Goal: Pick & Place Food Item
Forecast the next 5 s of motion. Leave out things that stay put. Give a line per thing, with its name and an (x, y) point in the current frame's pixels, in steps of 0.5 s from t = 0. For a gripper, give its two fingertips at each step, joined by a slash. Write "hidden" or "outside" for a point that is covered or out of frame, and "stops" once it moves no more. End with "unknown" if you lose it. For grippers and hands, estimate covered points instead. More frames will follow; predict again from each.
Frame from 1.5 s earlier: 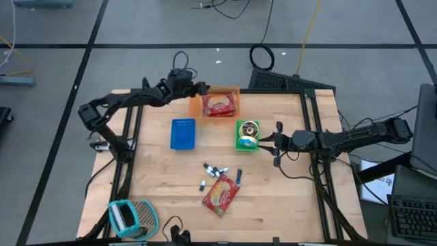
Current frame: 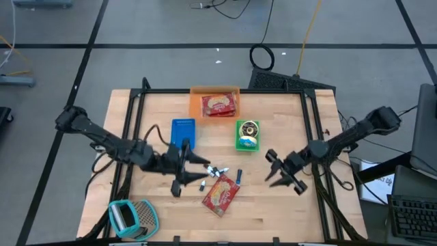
dark marker with blue cap: (239, 176) (239, 176) (239, 176) (241, 179) (241, 180) (243, 176) (244, 168) (243, 164) stops
robot's left gripper: (211, 163)/(209, 175) (213, 161)/(213, 173) (216, 148)/(218, 158) (216, 149)/(218, 159) (215, 149)/(218, 159) (215, 150)/(217, 159) (230, 162)/(231, 173) (236, 160)/(238, 171) (238, 158)/(240, 169) (238, 157)/(240, 168) (242, 155)/(244, 166)
robot's right gripper: (269, 185)/(265, 180) (245, 185)/(242, 175) (241, 178)/(237, 169) (243, 182)/(240, 176) (243, 181)/(241, 178) (245, 177)/(244, 173) (248, 170)/(247, 167) (246, 165)/(245, 161) stops

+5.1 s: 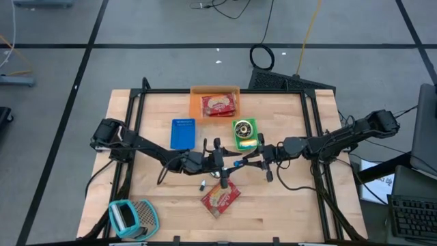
dark marker with blue cap: (241, 162) (239, 158) (236, 154) (217, 141) (193, 133) hidden hidden hidden hidden hidden hidden
robot's left gripper: (242, 155)/(244, 165) (243, 159)/(243, 163) (239, 153)/(241, 157) (219, 138)/(220, 140) (189, 129)/(192, 130) (188, 131)/(190, 132) (185, 133)/(191, 135) (190, 122)/(196, 127) (199, 125)/(203, 134) stops
robot's right gripper: (243, 164)/(242, 160) (243, 164)/(242, 160) (243, 164)/(242, 159) (247, 164)/(246, 159) (251, 163)/(250, 158) (251, 162)/(250, 157) (251, 163)/(250, 158) (246, 174)/(244, 169) (228, 176)/(226, 170) (224, 174)/(222, 166) (224, 171)/(223, 169)

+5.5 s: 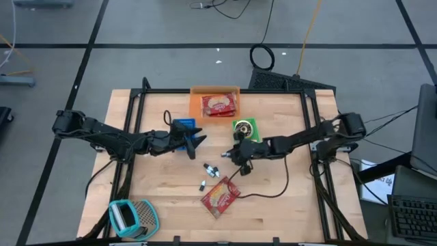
small white bottle with black cap: (226, 154) (227, 142) (227, 142) (227, 141) (227, 141) hidden hidden hidden hidden hidden hidden
robot's left gripper: (203, 129)/(207, 136) (213, 136)/(216, 141) (229, 139)/(232, 145) (231, 139)/(234, 143) (231, 135)/(232, 136) (225, 124)/(227, 125) (198, 123)/(200, 124) (189, 129)/(191, 130) (188, 128)/(191, 128) (186, 129)/(191, 129) (187, 120)/(197, 122)
robot's right gripper: (227, 156)/(227, 153) (228, 143)/(228, 141) (227, 142)/(228, 140) (227, 141)/(227, 139) (227, 144)/(228, 138) (236, 142)/(238, 129) (252, 128)/(255, 117) (259, 125)/(263, 114) (260, 126)/(264, 115) (260, 126)/(264, 115) (255, 137)/(256, 126)

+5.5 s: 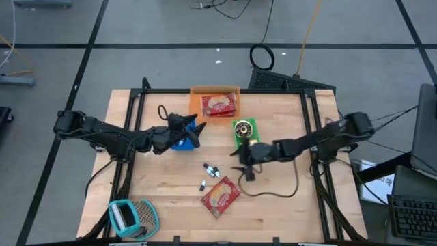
robot's right gripper: (231, 166)/(230, 155) (218, 175)/(215, 163) (218, 177)/(216, 165) (218, 178)/(215, 167) (218, 184)/(213, 173) (217, 182)/(212, 173) (221, 181)/(217, 173) (219, 182)/(216, 174) (216, 181)/(214, 174) (218, 180)/(217, 176) (218, 178)/(217, 176)

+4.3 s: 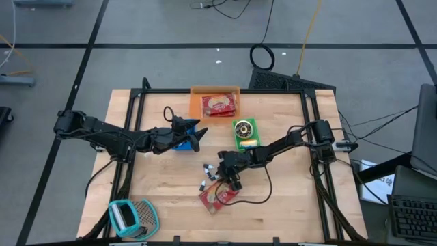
small white bottle with black cap: (215, 178) (215, 178) (222, 161) (227, 147) (229, 141) (230, 140) (231, 139) (220, 131) (201, 130) (191, 131) (184, 131)
robot's left gripper: (200, 120)/(208, 128) (200, 121)/(208, 128) (202, 123)/(208, 130) (215, 135)/(219, 139) (233, 139)/(238, 144) (234, 142)/(238, 145) (234, 139)/(236, 141) (227, 131)/(228, 132) (204, 128)/(205, 130) (193, 131)/(194, 132) (188, 131)/(190, 132)
robot's right gripper: (217, 180)/(215, 175) (217, 178)/(217, 177) (222, 168)/(222, 166) (231, 143)/(231, 141) (232, 142)/(232, 140) (233, 141)/(233, 139) (233, 142)/(234, 139) (233, 148)/(235, 138) (232, 148)/(234, 136) (244, 146)/(245, 134) (260, 143)/(261, 132)

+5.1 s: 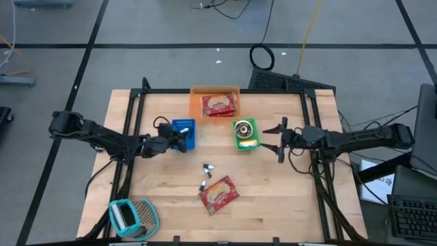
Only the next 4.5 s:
small white bottle with black cap: (183, 131) (182, 132) (182, 132) (182, 131) (191, 142) stops
robot's left gripper: (187, 131)/(189, 132) (186, 132)/(188, 133) (186, 132)/(189, 133) (186, 131)/(188, 132) (187, 130)/(193, 135) (211, 151)/(214, 158) (205, 182)/(208, 186) (203, 183)/(206, 186) (202, 184)/(205, 187) (202, 180)/(204, 183)

